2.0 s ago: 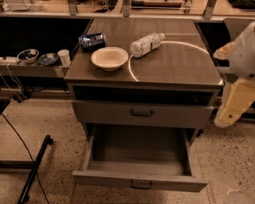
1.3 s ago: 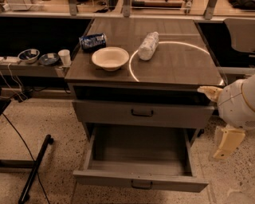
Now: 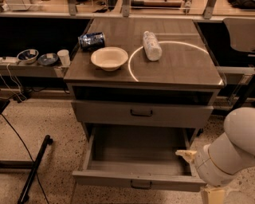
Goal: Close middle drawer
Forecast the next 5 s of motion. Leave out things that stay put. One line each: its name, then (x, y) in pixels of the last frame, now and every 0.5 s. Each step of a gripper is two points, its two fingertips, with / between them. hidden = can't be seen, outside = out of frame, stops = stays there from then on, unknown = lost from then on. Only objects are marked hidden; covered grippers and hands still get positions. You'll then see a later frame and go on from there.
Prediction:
robot gripper: (176, 153)/(207, 202) (175, 154)/(205, 202) (165, 162)/(179, 200) (157, 170)/(157, 189) (154, 174)/(155, 181) (154, 178)/(154, 181) (154, 183)/(155, 186) (154, 188)/(154, 190) (153, 187)/(153, 190) (153, 185)/(153, 188) (151, 183)/(151, 186)

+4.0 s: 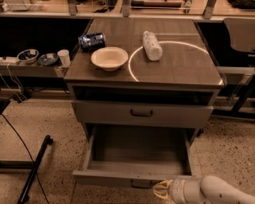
gray drawer with black handle: (140, 158) (140, 156) (141, 154) (140, 152) (140, 150) (140, 148) (140, 145) (140, 142) (141, 140) (141, 138) (141, 137)
gray drawer with black handle: (143, 108) (142, 108) (143, 109) (142, 109) (142, 110) (142, 111) (142, 112) stops
robot gripper: (153, 187)/(153, 190) (153, 185)/(153, 188) (151, 183)/(151, 186) (149, 180)/(149, 182) (148, 177)/(148, 180) (146, 174)/(146, 176) (143, 168)/(143, 170) (138, 161)/(138, 163) (136, 154)/(136, 157) (135, 150)/(135, 152) (136, 151)/(135, 153)

